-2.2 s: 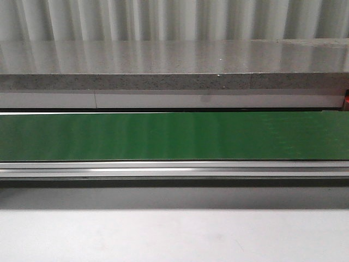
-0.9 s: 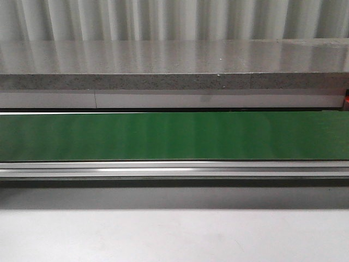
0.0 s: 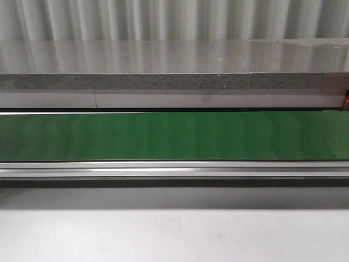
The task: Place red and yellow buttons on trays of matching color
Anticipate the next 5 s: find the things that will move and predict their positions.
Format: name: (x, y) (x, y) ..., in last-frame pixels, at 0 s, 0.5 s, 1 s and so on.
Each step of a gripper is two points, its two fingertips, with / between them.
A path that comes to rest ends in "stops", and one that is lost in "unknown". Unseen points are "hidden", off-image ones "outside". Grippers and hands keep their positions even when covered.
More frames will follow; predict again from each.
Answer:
red push button: hidden (1, 124) (8, 114) (23, 113) (42, 112) (64, 112) (87, 112) (110, 112) (131, 112) (151, 112) (173, 112)

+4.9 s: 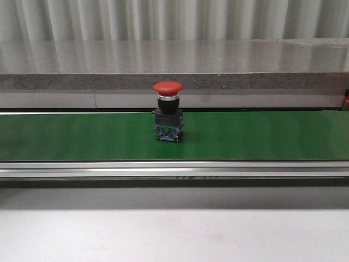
red push button: (168, 112) (189, 111) (211, 111) (232, 111) (255, 111) (277, 111) (299, 111) (322, 110) (340, 110) (348, 117) hidden
yellow push button: hidden hidden hidden (6, 116) (21, 116) (41, 115) (63, 115) (85, 115) (107, 115) (129, 115) (151, 115)

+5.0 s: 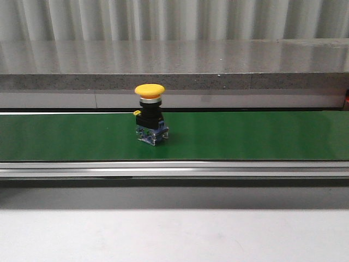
yellow push button: (151, 115) (173, 114) (194, 114) (215, 114) (237, 114) (261, 114) (284, 114) (303, 114) hidden hidden hidden
black robot gripper: outside outside outside outside outside outside (289, 117)/(333, 108) (290, 115)/(310, 109) outside outside outside

